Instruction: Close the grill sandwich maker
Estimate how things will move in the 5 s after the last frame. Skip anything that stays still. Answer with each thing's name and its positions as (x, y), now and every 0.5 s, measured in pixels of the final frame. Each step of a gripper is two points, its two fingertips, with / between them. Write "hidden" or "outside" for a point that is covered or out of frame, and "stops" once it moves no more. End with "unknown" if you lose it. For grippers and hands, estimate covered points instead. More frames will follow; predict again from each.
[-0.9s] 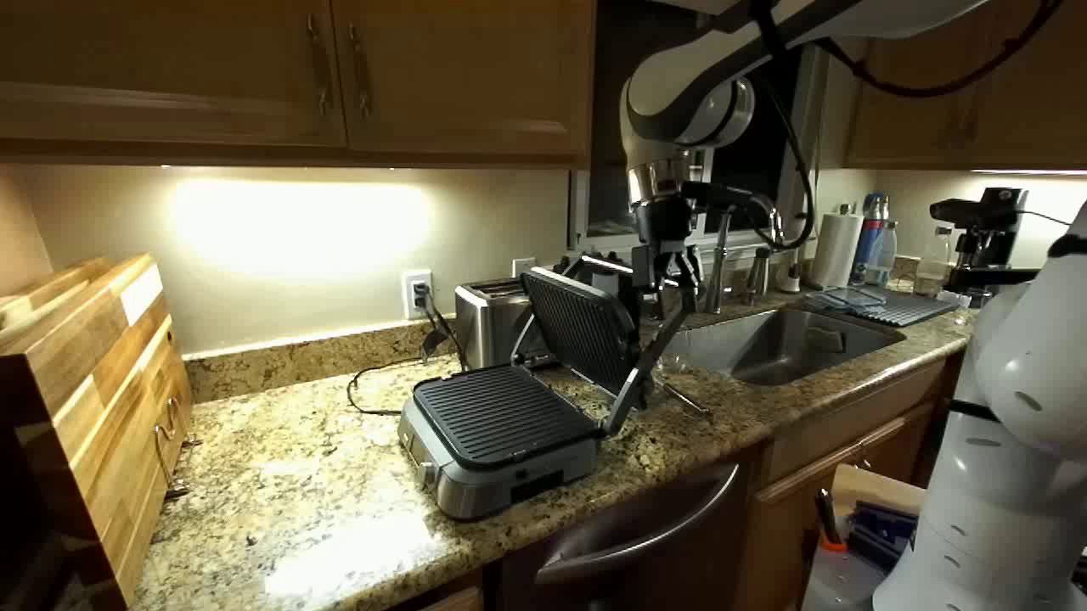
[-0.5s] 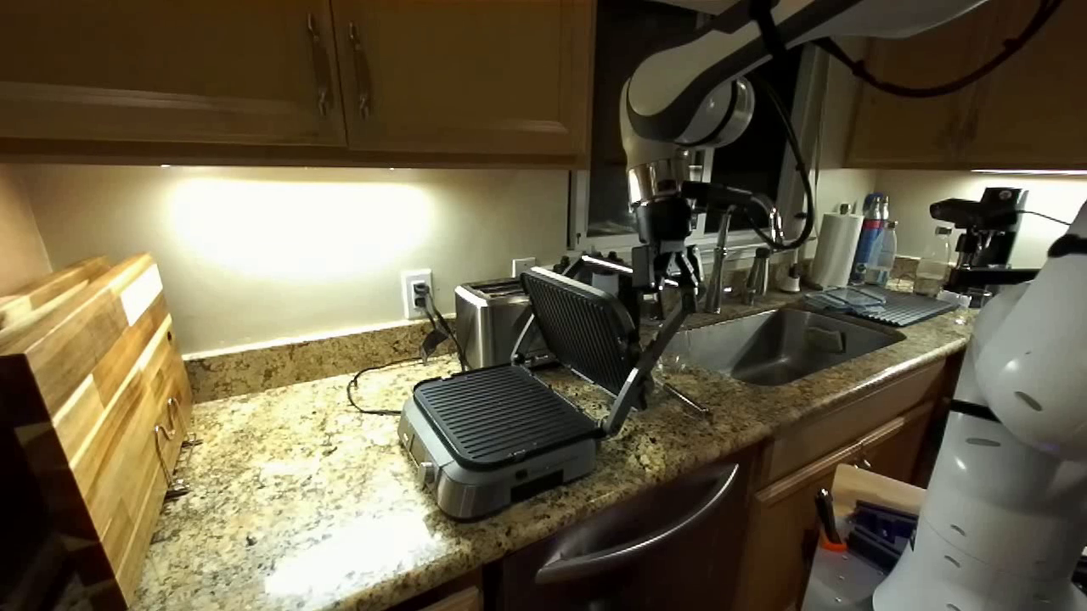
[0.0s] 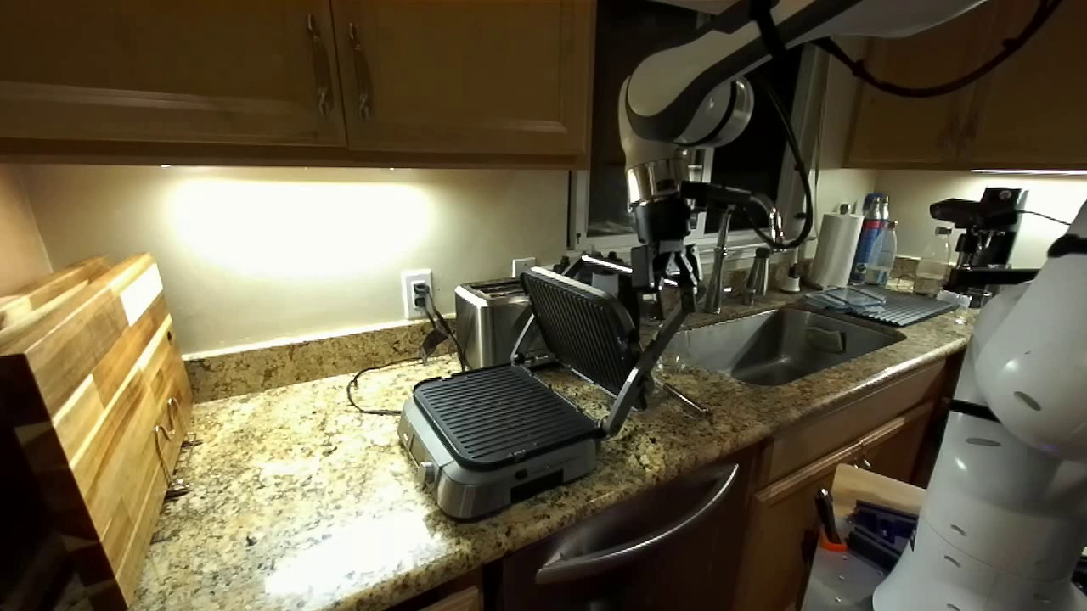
silver grill sandwich maker lid: (596, 333) (596, 333) (596, 333) (596, 333) (596, 333) (596, 333) (596, 333) (596, 333) (591, 329) (577, 327) (555, 331)
gripper: (688, 311)/(659, 319) (685, 280)/(655, 290) (687, 250)/(655, 260) (674, 257)/(641, 265) (661, 264)/(629, 274) (656, 275)/(624, 284) (647, 279)/(628, 284) (644, 282)/(636, 284) (638, 276)/(630, 278) (614, 263)/(605, 264) (577, 258)/(567, 260)

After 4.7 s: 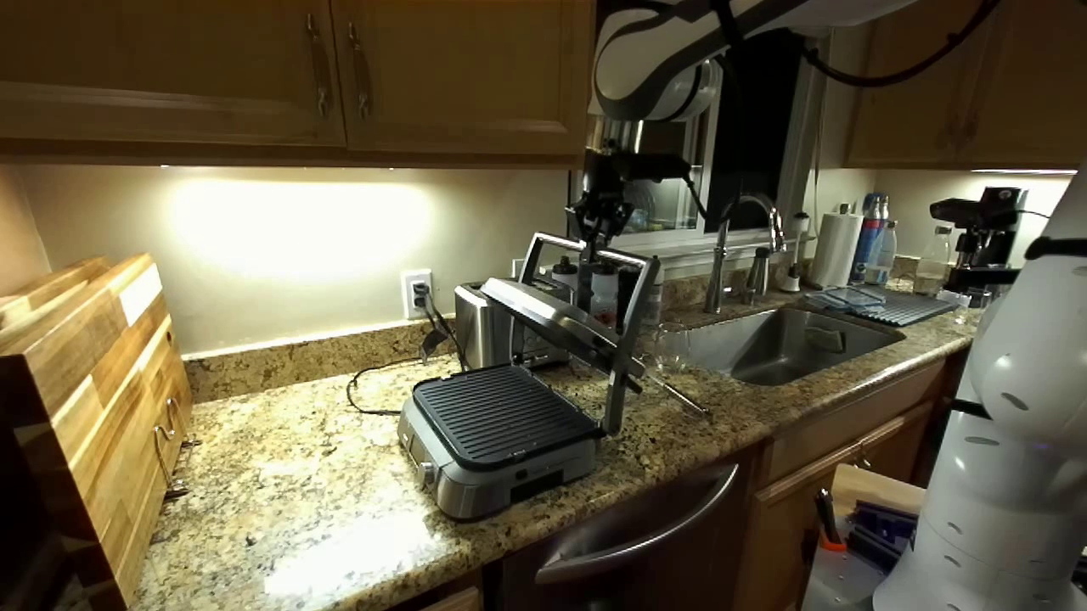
silver grill sandwich maker lid: (569, 326) (542, 335) (525, 353) (512, 375) (511, 378) (510, 388) (509, 396) stops
gripper: (600, 259)/(591, 261) (550, 264)/(540, 265) (491, 301)/(478, 302) (465, 338)/(452, 339) (462, 341)/(449, 343) (456, 353)/(443, 355) (446, 375)/(433, 377) (444, 378)/(431, 380) (445, 371)/(410, 375) (463, 342)/(408, 349) (498, 299)/(446, 305)

